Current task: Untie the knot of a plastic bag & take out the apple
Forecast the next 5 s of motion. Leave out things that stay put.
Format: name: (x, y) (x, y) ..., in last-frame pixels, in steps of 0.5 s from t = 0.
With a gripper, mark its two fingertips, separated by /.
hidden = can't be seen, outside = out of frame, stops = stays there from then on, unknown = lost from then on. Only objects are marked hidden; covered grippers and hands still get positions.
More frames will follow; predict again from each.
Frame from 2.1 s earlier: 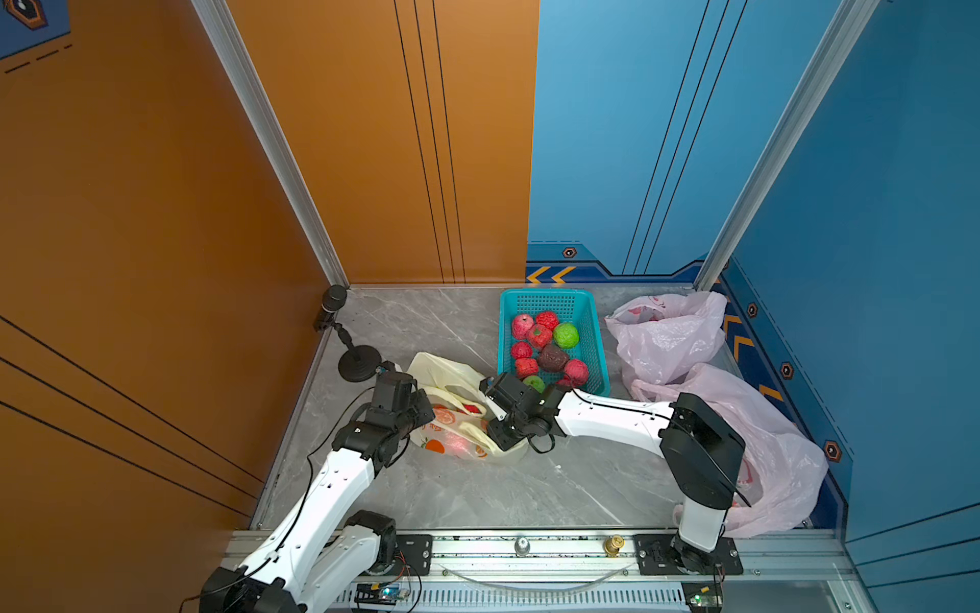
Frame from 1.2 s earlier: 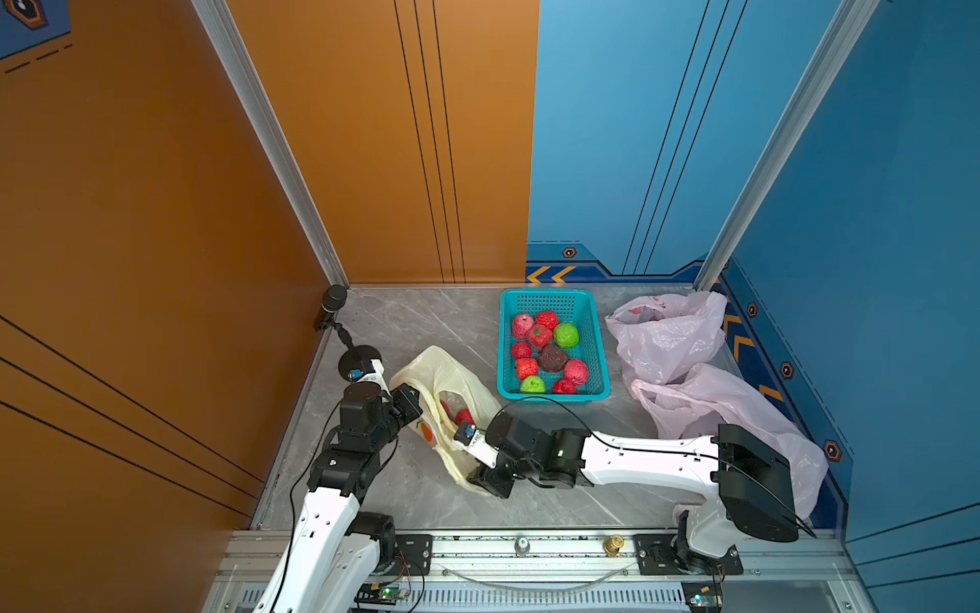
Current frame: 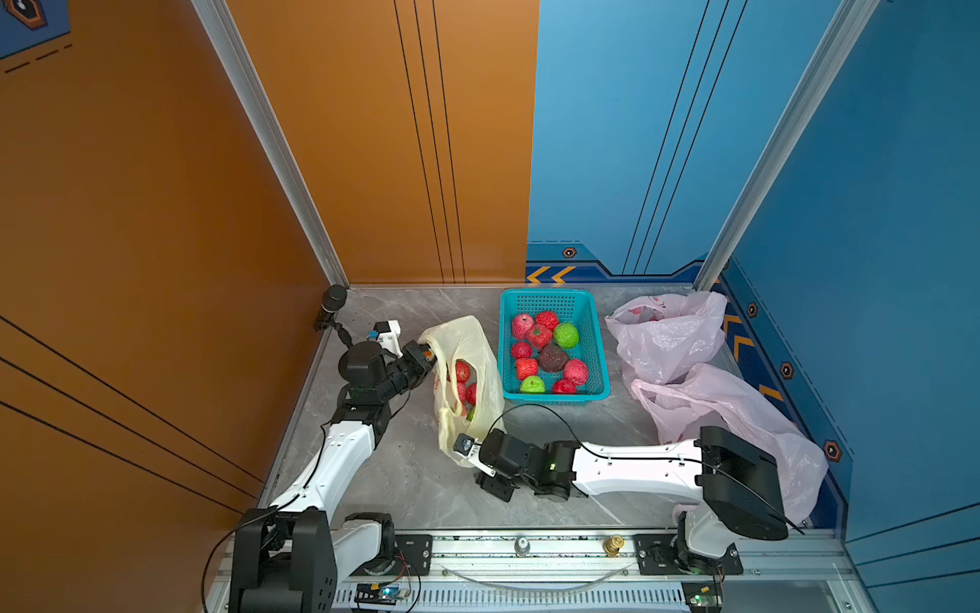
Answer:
robot's left gripper: (442, 345)/(442, 345) (438, 362)/(439, 362) (445, 370)/(450, 368) (412, 384)/(437, 375) (413, 407)/(445, 395) (447, 385)/(449, 384) (407, 365)/(407, 365) (421, 393)/(421, 393) (419, 387)/(419, 387) (416, 400)/(416, 400) (409, 411)/(415, 407)
robot's right gripper: (476, 476)/(485, 456) (473, 380)/(496, 362) (474, 375)/(490, 368) (506, 364)/(507, 363) (503, 366)/(507, 364) (503, 368)/(506, 366) (508, 370)/(510, 369) (487, 372)/(509, 358) (449, 379)/(457, 373) (456, 440)/(464, 433) (474, 477)/(481, 470)

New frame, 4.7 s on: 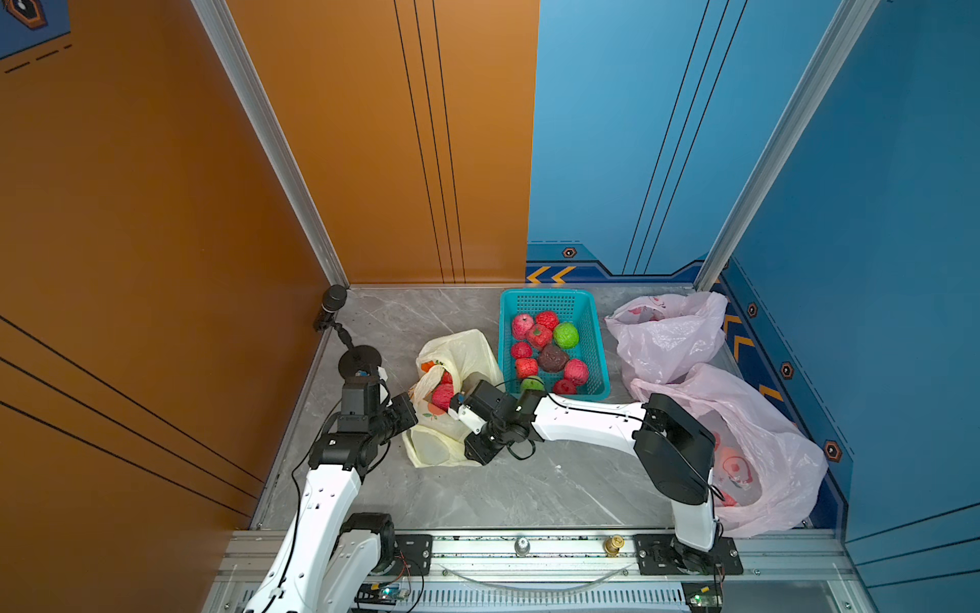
pale yellow plastic bag: (453, 398) (455, 405) (458, 410) (464, 413) (468, 414) (466, 413) stops
green apple: hidden hidden (475, 423) (475, 425) (476, 426) hidden hidden (506, 371) hidden (550, 375) (550, 375)
robot's left gripper: (412, 406)/(412, 406) (407, 416)/(422, 407) (422, 421)/(442, 412) (428, 421)/(439, 415) (428, 421)/(439, 415) (428, 421)/(439, 415) (427, 419)/(439, 414) (426, 421)/(438, 415) (425, 421)/(438, 416) (432, 419)/(437, 417) (437, 404)/(438, 404)
robot's right gripper: (467, 456)/(474, 449) (471, 473)/(479, 466) (460, 414)/(472, 405) (480, 437)/(500, 422) (478, 444)/(500, 427) (468, 436)/(490, 421) (470, 434)/(488, 422) (480, 380)/(498, 368) (548, 372)/(568, 366) (531, 369)/(559, 359) (490, 373)/(511, 362)

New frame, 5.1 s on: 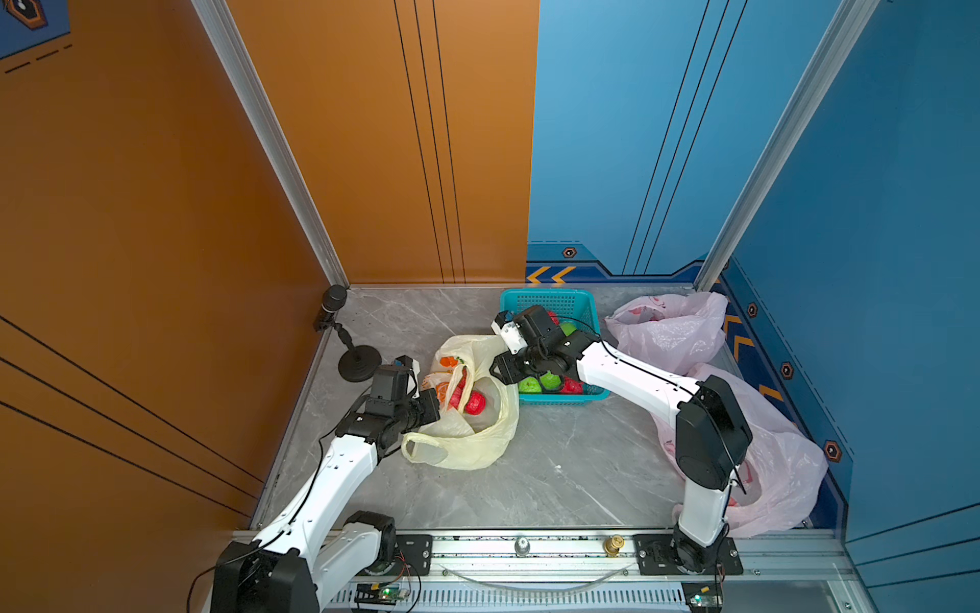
pale yellow plastic bag: (465, 405) (477, 394) (467, 409) (464, 411) (463, 414) (463, 419) (462, 423) stops
red apple: (475, 403) hidden (484, 421) (483, 421) hidden hidden hidden hidden hidden hidden hidden
pinkish-red apple: (458, 398) hidden (487, 403) (486, 402) hidden hidden hidden hidden hidden hidden hidden
robot's left gripper: (439, 403)/(439, 403) (488, 357)/(488, 357) (443, 412)/(444, 412) (403, 416)/(431, 408) (426, 396)/(434, 395) (476, 417)/(480, 416) (452, 423)/(469, 420) (444, 428)/(470, 426) (438, 410)/(467, 409) (462, 419)/(476, 421) (466, 422)/(478, 424)
robot's right gripper: (491, 372)/(507, 364) (508, 379)/(513, 378) (507, 384)/(513, 382) (502, 384)/(520, 377) (479, 405)/(485, 400) (480, 446)/(486, 442) (481, 469)/(487, 465) (485, 473)/(492, 469) stops

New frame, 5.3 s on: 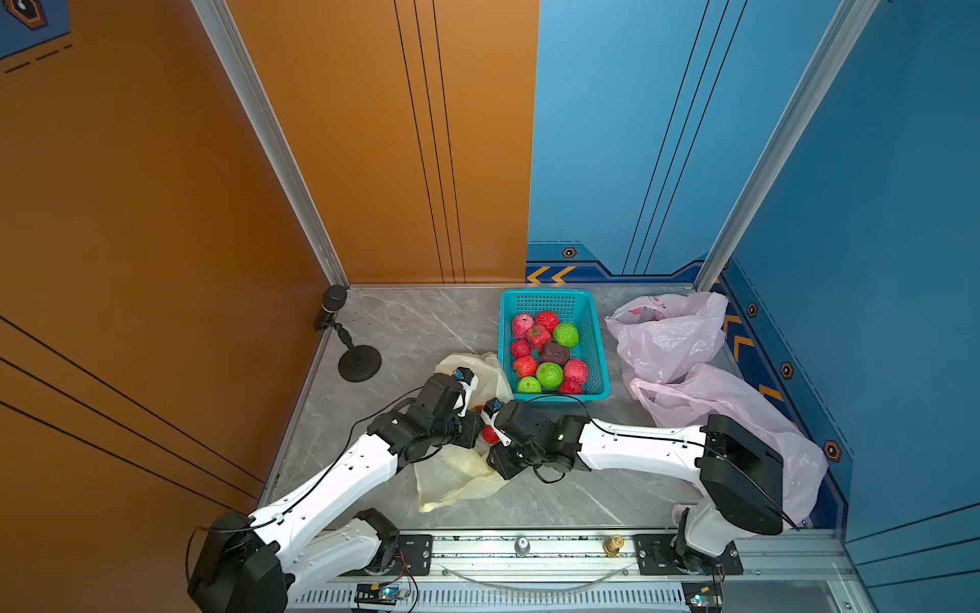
red apple: (490, 434) (485, 415) (482, 413) (480, 414) (487, 402) (519, 354) hidden hidden hidden hidden (567, 371)
dark maroon fruit: hidden hidden (470, 429) (470, 429) (470, 428) (469, 425) hidden hidden (477, 392) (497, 351) (542, 351)
robot's left gripper: (476, 423)/(485, 425) (461, 421)/(476, 422) (455, 425)/(471, 424) (453, 425)/(469, 424) (452, 425)/(470, 425) (459, 429)/(480, 435) (448, 427)/(473, 434) (459, 430)/(471, 433) (458, 401)/(471, 404) (498, 333)/(510, 337) (537, 347)/(548, 352)
robot's right gripper: (488, 462)/(498, 456) (477, 430)/(488, 424) (483, 424)/(497, 416) (476, 433)/(497, 421) (476, 428)/(491, 418) (532, 341)/(548, 337) (550, 361)/(567, 358) (544, 360)/(568, 355) (532, 370)/(554, 364) (559, 362)/(583, 361) (580, 363)/(606, 363)

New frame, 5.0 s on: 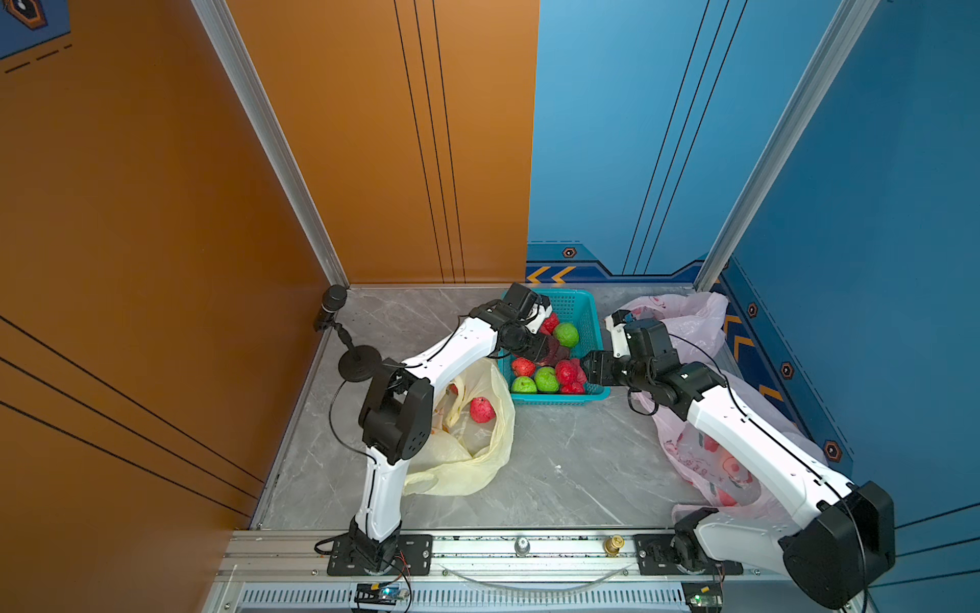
pinkish-red apple: (481, 409) (481, 409) (482, 409) (484, 409) hidden hidden hidden hidden (504, 303) hidden hidden
robot's left gripper: (537, 347)/(548, 352) (517, 338)/(539, 344) (479, 375)/(494, 379) (460, 417)/(486, 422) (471, 410)/(496, 416) (468, 409)/(494, 415) (468, 409)/(486, 414) (461, 402)/(479, 405) (472, 320)/(491, 323) (525, 317)/(543, 325) (525, 336)/(545, 347)
robot's right gripper: (580, 363)/(606, 363) (546, 384)/(570, 380) (497, 398)/(519, 388) (496, 396)/(509, 390) (491, 397)/(503, 392) (489, 400)/(500, 394) (489, 401)/(500, 395) (494, 398)/(503, 394) (502, 414)/(510, 410) (583, 369)/(599, 368) (598, 373)/(617, 374)

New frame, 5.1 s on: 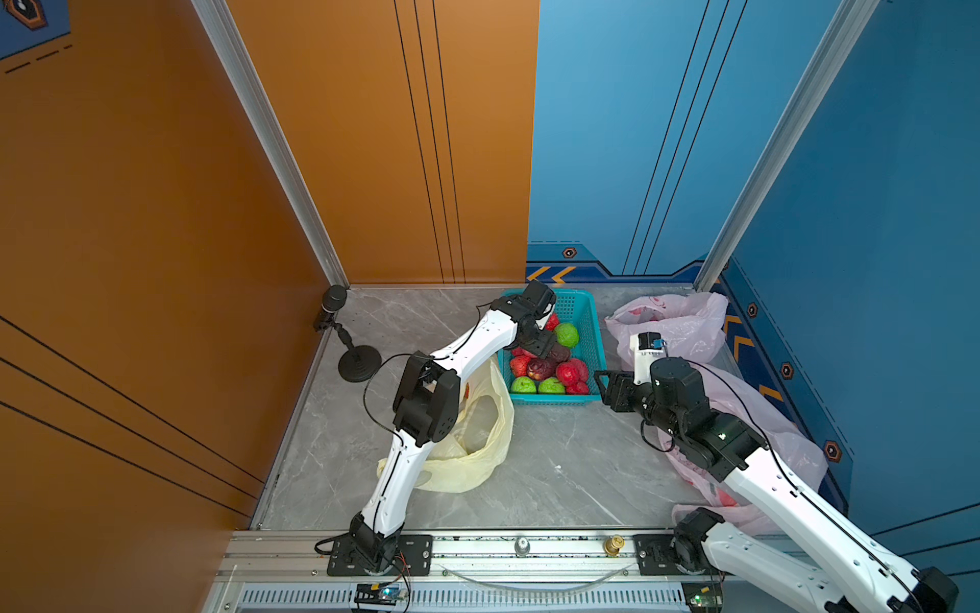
robot's left gripper: (523, 335)/(547, 348) (500, 303)/(529, 312) (450, 365)/(471, 370) (439, 414)/(451, 416) (436, 434)/(451, 433) (425, 434)/(453, 434) (428, 419)/(457, 419) (430, 409)/(456, 409) (441, 407)/(471, 407) (446, 403)/(465, 404) (423, 397)/(446, 395)
robot's right gripper: (595, 374)/(616, 375) (563, 381)/(586, 380) (487, 377)/(507, 368) (496, 376)/(497, 376) (466, 400)/(466, 399) (492, 413)/(492, 412) (499, 421)/(500, 420) (501, 418)/(501, 417) (503, 419)/(503, 419) (503, 420)/(503, 419) (481, 398)/(482, 398)

